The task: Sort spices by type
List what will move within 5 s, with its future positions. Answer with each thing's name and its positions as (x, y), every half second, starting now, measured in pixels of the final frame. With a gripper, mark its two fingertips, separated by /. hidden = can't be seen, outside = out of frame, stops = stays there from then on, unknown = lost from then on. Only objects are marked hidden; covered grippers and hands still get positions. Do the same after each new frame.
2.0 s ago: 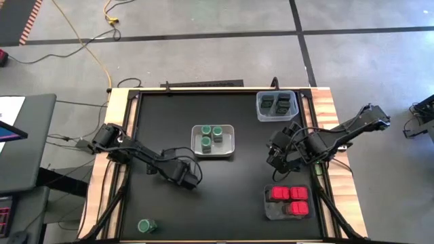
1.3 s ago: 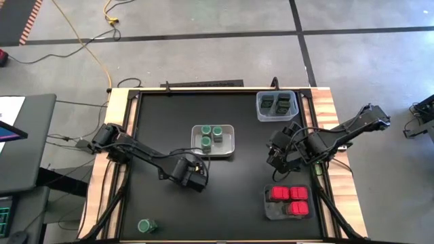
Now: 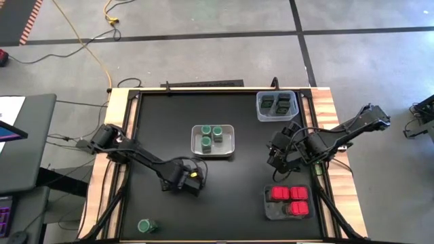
green-capped spice bottle: hidden hidden hidden hidden hidden hidden (203, 136) (213, 131) (216, 125) stops
robot's left gripper: (177, 184)/(194, 180) (178, 185)/(193, 182) (178, 184)/(189, 182) (168, 175)/(180, 174) (173, 142)/(184, 147) (186, 127)/(193, 138) (201, 127)/(207, 140) (209, 118)/(215, 132) (213, 116)/(219, 128) stops
robot's right gripper: (266, 144)/(274, 132) (266, 144)/(274, 132) (266, 145)/(273, 132) (263, 145)/(271, 133) (247, 141)/(256, 132) (233, 130)/(240, 120) (240, 114)/(248, 105) (234, 131)/(241, 122) (227, 129)/(235, 119) (224, 123)/(233, 114) (220, 125)/(229, 117)

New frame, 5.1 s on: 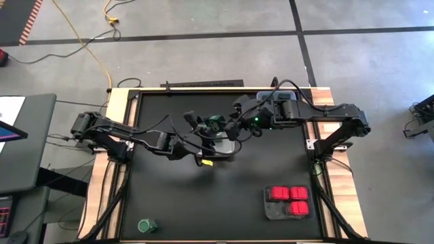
green-capped spice bottle: (215, 124) (215, 121) (215, 121) (215, 121) (215, 121) (215, 121) (218, 121) (227, 119) (234, 119) (228, 118) (216, 106)
robot's left gripper: (213, 115)/(219, 128) (212, 113)/(219, 126) (213, 113)/(219, 125) (213, 113)/(219, 126) (213, 113)/(219, 125) (212, 113)/(219, 126) (211, 112)/(220, 128) (207, 116)/(213, 133) (219, 136)/(220, 155) (220, 131)/(224, 149) (222, 133)/(225, 153)
robot's right gripper: (220, 125)/(229, 117) (220, 123)/(229, 115) (218, 127)/(226, 118) (218, 126)/(225, 117) (219, 123)/(224, 119) (219, 124)/(224, 119) (221, 125)/(226, 119) (234, 121)/(239, 116) (247, 123)/(252, 117) (234, 123)/(237, 117) (221, 109)/(225, 104)

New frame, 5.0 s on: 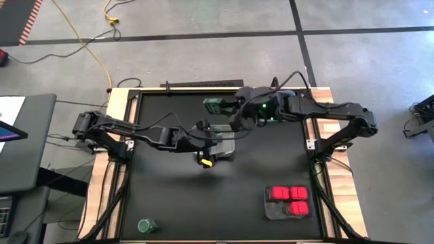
green-capped spice bottle: (216, 106) (242, 110) (268, 114) (272, 121) (272, 113) (272, 109) (271, 109) stops
robot's left gripper: (222, 133)/(225, 153) (209, 135)/(212, 154) (191, 135)/(192, 153) (193, 137)/(195, 154) (195, 137)/(198, 154) stops
robot's right gripper: (221, 109)/(225, 104) (241, 99)/(246, 94) (270, 115)/(275, 109) (273, 127)/(277, 122) (274, 116)/(276, 110) (277, 112)/(277, 105) (273, 111)/(273, 104) (272, 113)/(271, 107) stops

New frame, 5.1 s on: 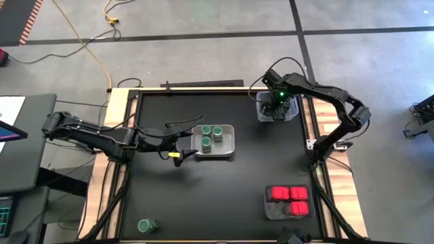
robot's left gripper: (194, 135)/(198, 151) (194, 135)/(198, 151) (194, 135)/(198, 151) (194, 135)/(198, 151) (194, 135)/(198, 151) (194, 135)/(198, 151) (194, 135)/(198, 151) (194, 135)/(198, 151) (192, 133)/(197, 150) (188, 133)/(194, 150) (191, 145)/(200, 163)
robot's right gripper: (270, 113)/(269, 105) (269, 111)/(269, 103) (270, 110)/(269, 102) (270, 111)/(269, 101) (271, 106)/(272, 95) (267, 103)/(275, 98) (258, 120)/(266, 114) (252, 139)/(261, 133) (249, 145)/(258, 139) (250, 146)/(258, 138) (258, 164)/(264, 153)

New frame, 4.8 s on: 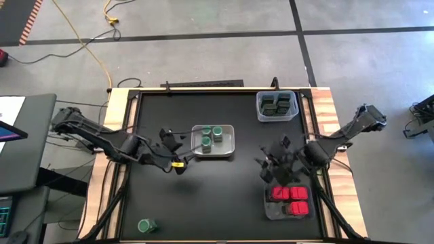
robot's left gripper: (188, 138)/(196, 155) (182, 158)/(195, 171) (151, 194)/(171, 200) (141, 213)/(162, 217) (131, 226)/(152, 229) (129, 228)/(151, 230) (131, 228)/(152, 229) (134, 228)/(155, 229) (134, 225)/(155, 226) (136, 225)/(151, 226) (141, 221)/(153, 225)
robot's right gripper: (254, 158)/(260, 148) (260, 174)/(265, 163) (262, 183)/(265, 171) stops

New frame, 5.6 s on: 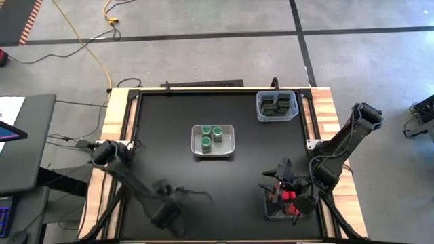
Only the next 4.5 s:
robot's left gripper: (168, 193)/(172, 204) (205, 169)/(202, 180) (216, 178)/(206, 182) (207, 181)/(197, 181) (206, 186)/(196, 187) (208, 183)/(198, 186) (210, 182)/(197, 186) (210, 177)/(197, 185) (190, 176)/(182, 189) (175, 158)/(175, 173)
robot's right gripper: (259, 185)/(263, 174) (258, 187)/(262, 175) (257, 185)/(261, 174) (255, 181)/(259, 171) (255, 181)/(259, 171) (255, 181)/(259, 171) (255, 181)/(260, 171) (256, 180)/(260, 170) (251, 171)/(256, 161) (243, 156)/(250, 149)

